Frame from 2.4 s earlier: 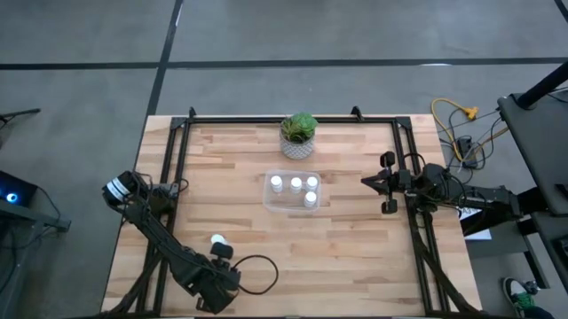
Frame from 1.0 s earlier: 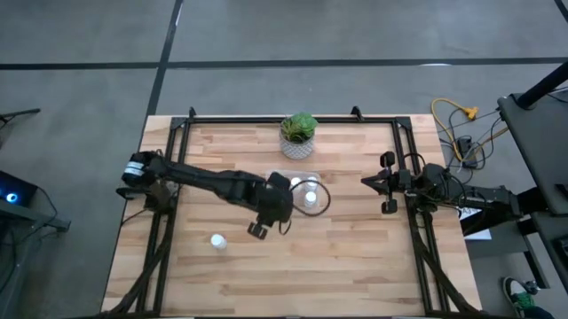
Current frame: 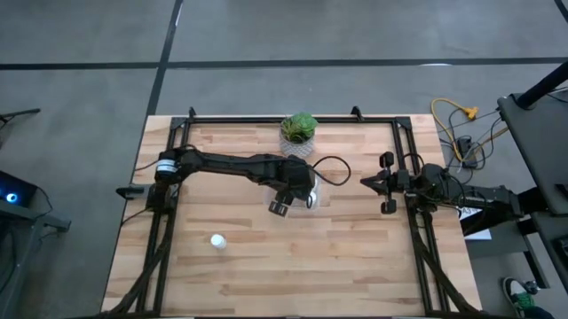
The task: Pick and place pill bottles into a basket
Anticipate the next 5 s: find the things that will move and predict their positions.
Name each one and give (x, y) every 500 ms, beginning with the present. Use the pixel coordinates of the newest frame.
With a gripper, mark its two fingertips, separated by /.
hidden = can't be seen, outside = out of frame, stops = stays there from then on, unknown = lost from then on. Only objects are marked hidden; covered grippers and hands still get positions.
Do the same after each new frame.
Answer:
robot's left gripper: (298, 186)/(295, 194) (302, 188)/(299, 195) (301, 193)/(297, 201) (302, 196)/(298, 204) (305, 195)/(302, 204) (305, 196)/(302, 204) (305, 195)/(302, 204) (306, 193)/(302, 206) (304, 188)/(299, 202) (276, 210)/(270, 224) (251, 226)/(246, 240)

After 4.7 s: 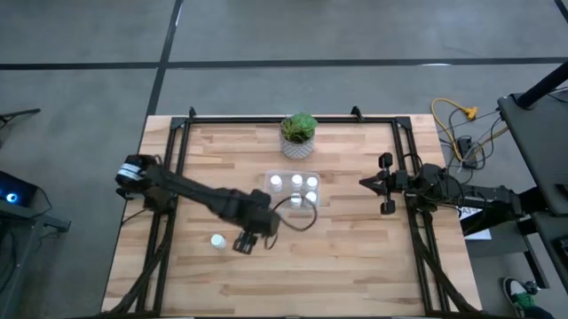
robot's left gripper: (266, 219)/(261, 234) (247, 225)/(242, 239) (237, 233)/(234, 248) (233, 241)/(227, 255) (228, 237)/(223, 251) (226, 235)/(221, 249) (226, 235)/(222, 250) (225, 239)/(222, 247) (242, 228)/(239, 236) (269, 218)/(265, 226) (281, 205)/(277, 213)

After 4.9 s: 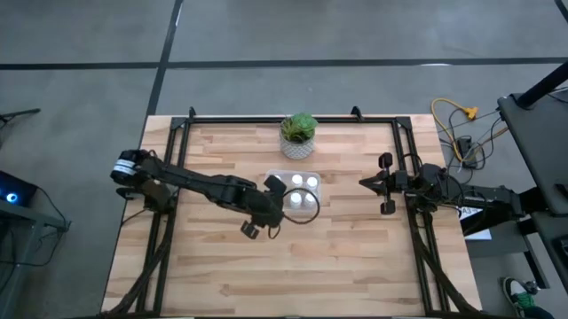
robot's left gripper: (281, 208)/(276, 215) (281, 188)/(278, 196) (280, 191)/(276, 198) (280, 195)/(276, 202) (281, 196)/(277, 203) (284, 194)/(279, 204) (288, 189)/(284, 200) (287, 188)/(284, 200) (265, 184)/(264, 196) (225, 169)/(227, 182) (216, 164)/(219, 177)

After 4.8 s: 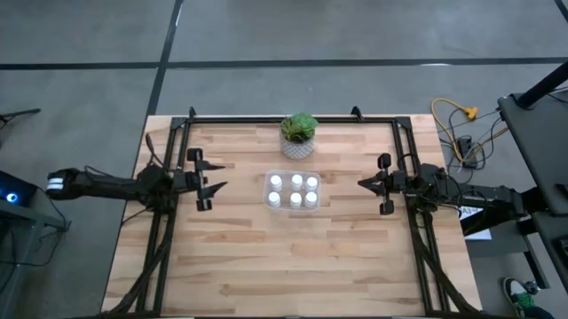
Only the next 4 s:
robot's left gripper: (222, 165)/(225, 178) (209, 165)/(212, 178) (216, 175)/(216, 188) (224, 178)/(225, 188) (224, 184)/(224, 185) (225, 187)/(225, 187) (227, 188)/(227, 188) stops

